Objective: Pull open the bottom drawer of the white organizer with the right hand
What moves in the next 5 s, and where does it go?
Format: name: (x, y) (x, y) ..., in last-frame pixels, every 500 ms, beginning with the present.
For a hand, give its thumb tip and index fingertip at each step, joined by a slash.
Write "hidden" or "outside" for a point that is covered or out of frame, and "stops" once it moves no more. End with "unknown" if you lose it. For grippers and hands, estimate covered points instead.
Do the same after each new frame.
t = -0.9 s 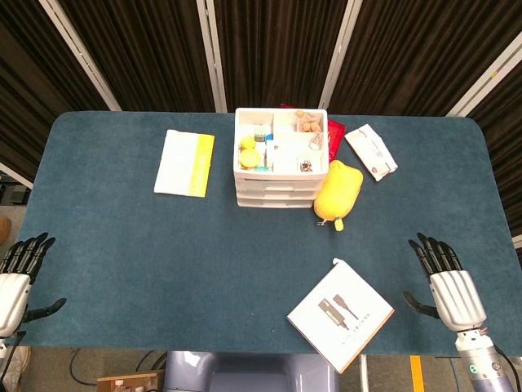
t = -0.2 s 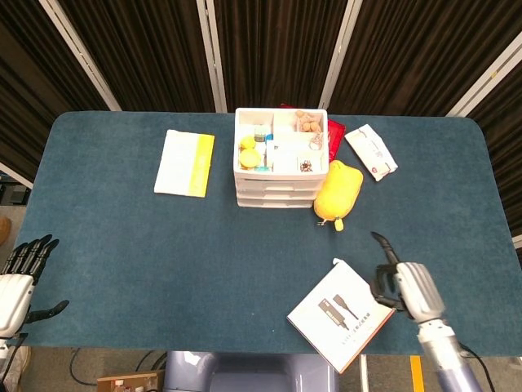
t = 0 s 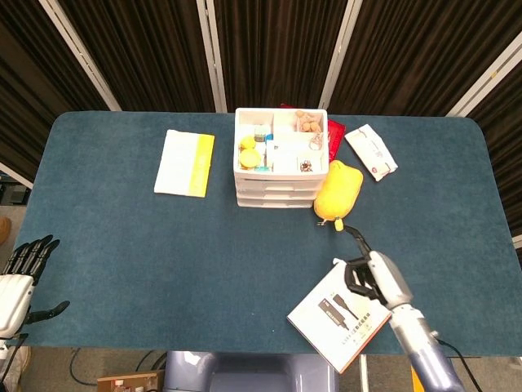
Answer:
clear plastic drawer: (276, 185) (276, 185) (276, 185) (276, 185) (276, 185) (275, 185) (273, 185) (272, 189) (270, 194) stops
right hand: (348, 282)/(345, 227) (271, 266)/(270, 225) (261, 252)/(266, 217) (263, 240)/(268, 210) (264, 230)/(269, 205) (264, 224)/(265, 203) (263, 222)/(261, 203) (261, 228)/(258, 210) (256, 237)/(256, 217) (260, 244)/(260, 220) (277, 237)/(276, 210)

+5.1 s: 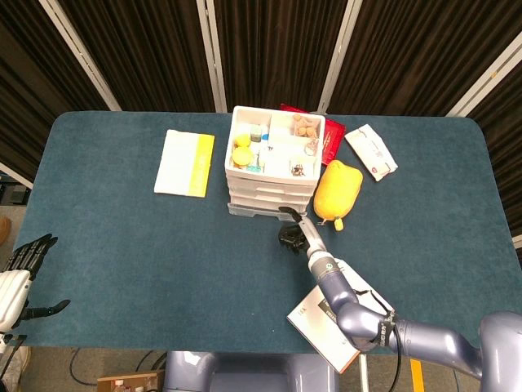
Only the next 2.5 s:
clear plastic drawer: (270, 194) (268, 199) (263, 212) (262, 220) stops
white marker with blue cap: hidden hidden (258, 226) (256, 238) stops
right hand: (281, 236)/(279, 208) (284, 239)/(277, 221) (278, 253)/(270, 236) (272, 265)/(275, 232) (308, 270)/(313, 226) (343, 277)/(350, 225)

